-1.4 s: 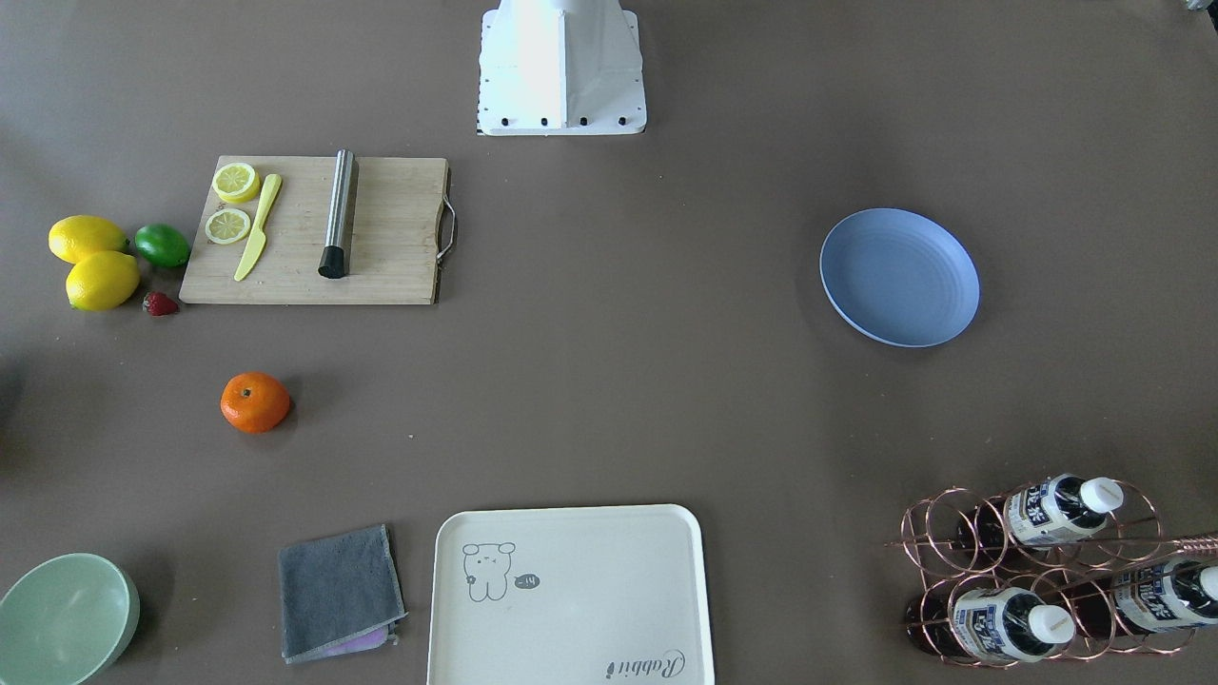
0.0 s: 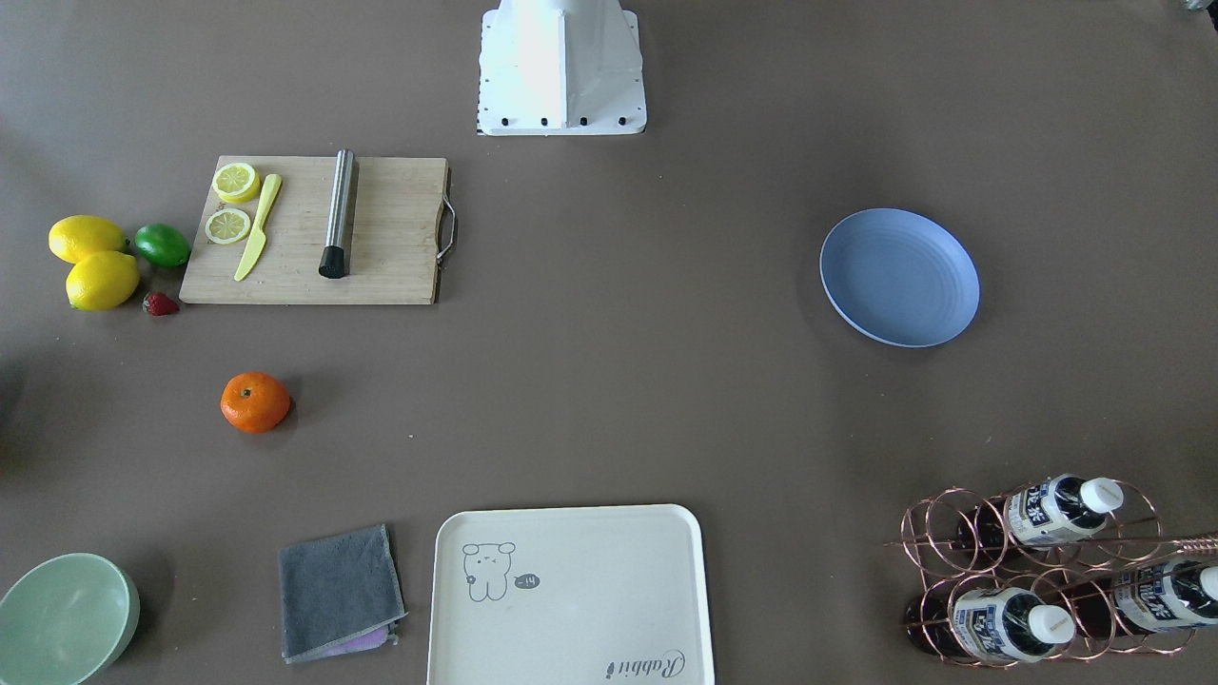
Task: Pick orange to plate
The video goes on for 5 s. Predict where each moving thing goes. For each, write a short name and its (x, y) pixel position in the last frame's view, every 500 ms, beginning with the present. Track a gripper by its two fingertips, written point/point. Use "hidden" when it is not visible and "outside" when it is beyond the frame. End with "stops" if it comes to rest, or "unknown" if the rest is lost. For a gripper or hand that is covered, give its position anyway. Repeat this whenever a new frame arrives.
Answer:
blue plate: (898, 278) (898, 278) (898, 278) (891, 276) (878, 274) (864, 271) (770, 306) (665, 342) (597, 352) (575, 356) (575, 356)
robot's left gripper: outside (1214, 256)/(1153, 240) (1101, 277)/(1047, 266) (1014, 280)/(968, 271) (978, 288)/(946, 280) (944, 277)/(942, 276) (865, 308)/(863, 307) (717, 335)/(714, 335) (668, 341)/(663, 341) (714, 348)/(668, 343) (935, 358)/(871, 347)
robot's right gripper: outside outside (60, 293)/outside (96, 301)/(17, 304) (100, 301)/(21, 305) (102, 302)/(23, 305) (104, 302)/(24, 306) (106, 305)/(27, 309) (110, 311)/(31, 315) (118, 319)/(39, 324) (142, 342)/(62, 347)

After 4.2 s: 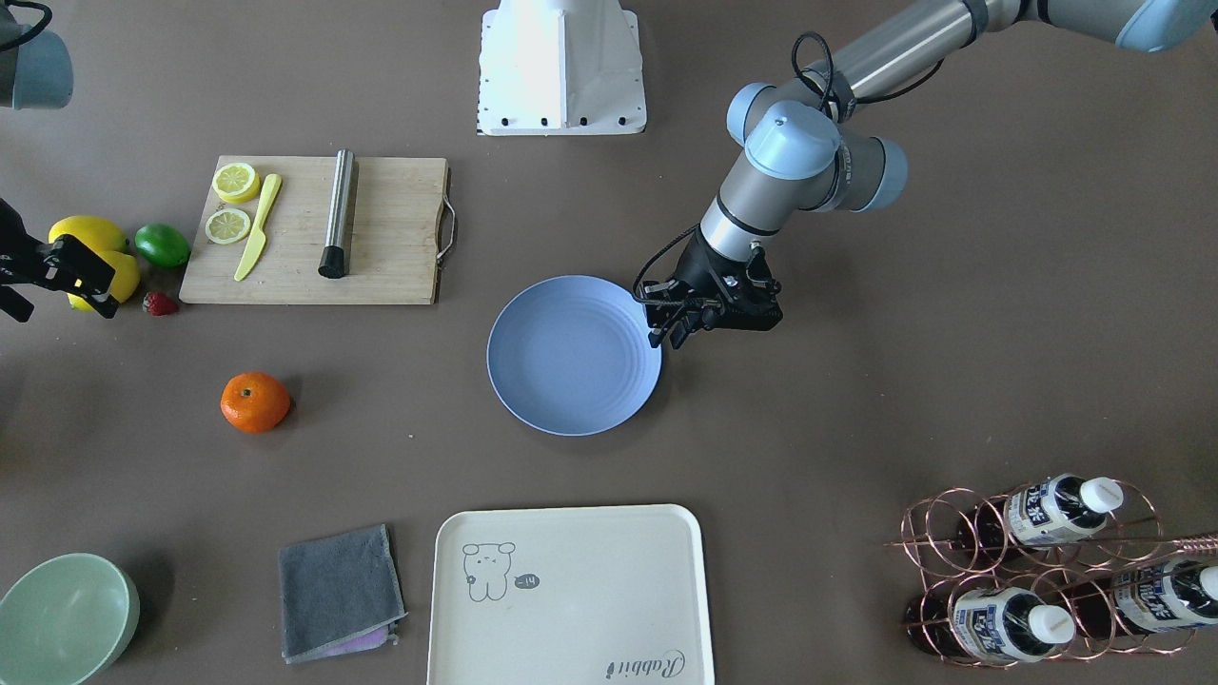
orange: (255, 401) (255, 401) (255, 401) (255, 401) (255, 401) (255, 401) (255, 401) (260, 401) (329, 387) (399, 373) (491, 350)
robot's left gripper: (672, 345)/(663, 345) (766, 351)/(708, 345) (1037, 353)/(969, 339) outside outside outside stops
robot's right gripper: (112, 313)/(33, 317) (124, 326)/(44, 331) (150, 347)/(71, 353) (188, 376)/(109, 381) (235, 412)/(158, 416) (275, 412)/(200, 414) (289, 406)/(216, 407) (293, 407)/(221, 408) (306, 407)/(249, 405) (422, 385)/(366, 378) (573, 351)/(521, 335)

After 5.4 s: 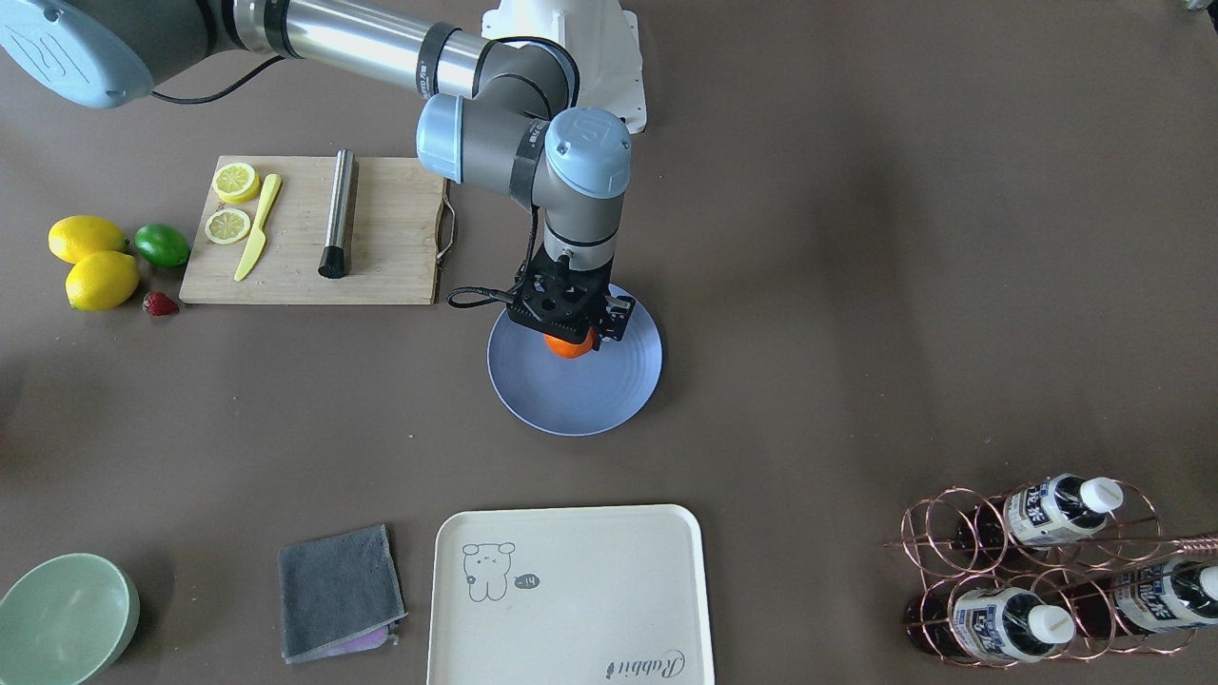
robot's right gripper: (597, 346)/(547, 328) (602, 347)/(553, 330) (610, 357)/(546, 336) (579, 381)/(509, 360) (387, 392)/(306, 379) (86, 352)/outside outside outside outside outside outside

